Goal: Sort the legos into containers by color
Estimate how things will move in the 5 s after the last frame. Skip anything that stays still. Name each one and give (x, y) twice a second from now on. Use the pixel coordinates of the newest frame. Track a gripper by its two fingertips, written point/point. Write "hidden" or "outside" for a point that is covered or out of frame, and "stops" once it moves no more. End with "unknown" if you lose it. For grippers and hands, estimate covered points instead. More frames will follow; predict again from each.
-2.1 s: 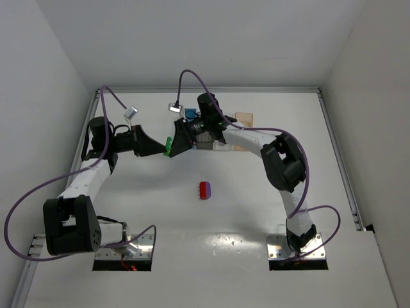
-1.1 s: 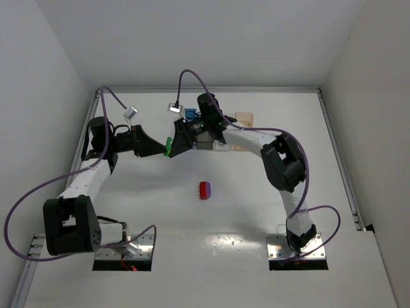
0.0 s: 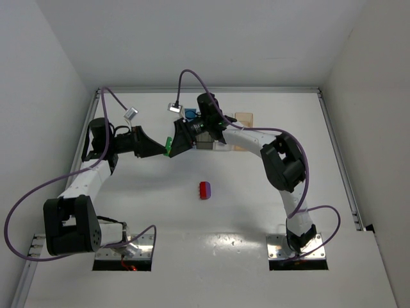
long green lego brick: (168, 146) (163, 144) (153, 139) (147, 137) (148, 137) (164, 136) (199, 130) (210, 130) stops
small green lego brick: (171, 152) (174, 154) (185, 151) hidden hidden (208, 141) stops
robot's left gripper: (166, 148)/(167, 150) (164, 148)/(165, 149) (152, 143)/(154, 143) (141, 136)/(146, 136) (144, 140)/(148, 140) (164, 139)/(168, 140) (197, 132)/(201, 134) (205, 133)/(210, 134) (202, 127)/(213, 130) (178, 135)/(187, 144) (150, 144)/(161, 151)
robot's right gripper: (169, 156)/(168, 155) (169, 156)/(168, 155) (184, 157)/(183, 157) (200, 130)/(205, 126) (206, 139)/(214, 133) (207, 126)/(218, 120) (243, 131)/(256, 126) (249, 133)/(261, 129) (243, 138)/(254, 133) (228, 192)/(231, 177) (216, 203)/(218, 186)

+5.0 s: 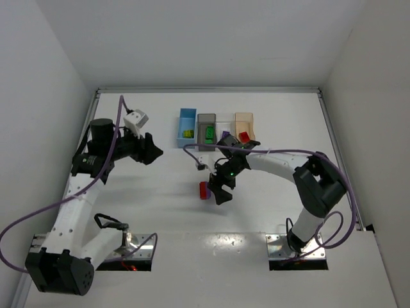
robot's left gripper: (151, 144)/(163, 151) (146, 146)/(158, 153) (145, 146)/(157, 152) (145, 146)/(157, 152) (144, 147)/(156, 152) (144, 147)/(156, 152) (143, 146)/(156, 151) (142, 146)/(156, 151) (144, 148)/(158, 155) (161, 154)/(167, 159) (163, 155)/(168, 159)
robot's right gripper: (217, 203)/(218, 187) (210, 205)/(211, 185) (209, 202)/(208, 183) (208, 204)/(207, 185) (205, 205)/(204, 187) (202, 209)/(201, 191) (200, 209)/(203, 190) (203, 202)/(207, 190) (208, 199)/(211, 190) (198, 177)/(201, 167) (198, 175)/(199, 164)

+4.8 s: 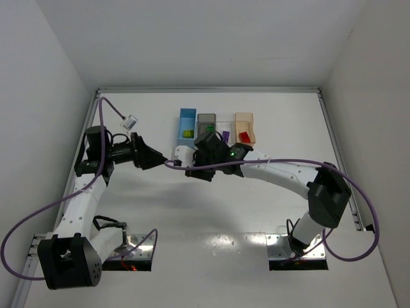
red and purple lego stack: hidden hidden (183, 163) (173, 162) (171, 163) (170, 164) (168, 164) (165, 160) (162, 156) (165, 151) (166, 144)
robot's left gripper: (162, 155)/(168, 159) (163, 156)/(168, 158) (164, 156)/(169, 159) (165, 156)/(169, 158) (168, 158)/(170, 160) (169, 158)/(170, 159) (168, 161)/(170, 162) (161, 156)/(163, 157) (156, 151)/(157, 152) (160, 146)/(161, 149) (160, 135)/(161, 137)
robot's right gripper: (197, 175)/(199, 165) (196, 170)/(197, 159) (187, 170)/(188, 158) (177, 171)/(177, 160) (175, 172)/(175, 160) (174, 168)/(175, 156) (172, 175)/(172, 152) (177, 171)/(181, 145) (204, 178)/(207, 160) (190, 160)/(189, 155) (188, 135)/(185, 135)

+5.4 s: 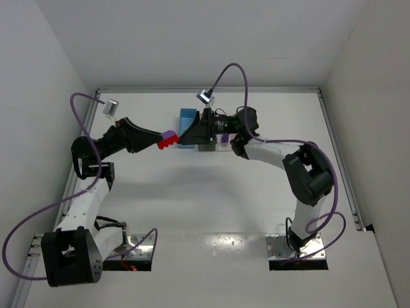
red and purple lego stack: (167, 139) (169, 142) (169, 142) (168, 143) (165, 144) (167, 149) (170, 150) (175, 155) (181, 159) (181, 166) (181, 174)
robot's left gripper: (162, 134)/(162, 135) (164, 136)/(164, 137) (164, 136)/(165, 138) (162, 136)/(163, 137) (159, 134)/(160, 135) (162, 139)/(163, 140) (164, 143)/(166, 145) (167, 149)/(171, 154) (173, 156)/(174, 161) (173, 157)/(174, 163) (175, 161)/(175, 163)
robot's right gripper: (181, 141)/(177, 140) (176, 143)/(173, 142) (172, 145)/(171, 144) (171, 147)/(169, 146) (168, 151)/(167, 150) (170, 155)/(169, 154) (174, 156)/(173, 155) (180, 159)/(177, 157) (187, 159)/(185, 158) (188, 171)/(186, 172) (186, 175)/(185, 176)

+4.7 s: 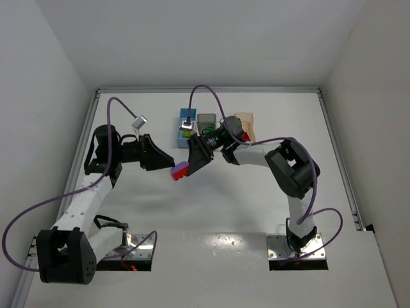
red and purple lego stack: (180, 171) (182, 176) (184, 180) (184, 180) (183, 182) stops
robot's left gripper: (174, 159)/(175, 163) (174, 160)/(173, 163) (154, 131)/(152, 128) (160, 141)/(157, 134) (120, 120)/(117, 114) (111, 110)/(108, 104) (113, 96)/(116, 101) (88, 66)/(114, 92) (92, 108)/(114, 113) (135, 129)/(145, 129) (161, 151)/(163, 150)
robot's right gripper: (186, 173)/(185, 174) (188, 178)/(186, 180) (190, 182)/(189, 184) (190, 182)/(189, 184) (189, 184)/(188, 185) stops

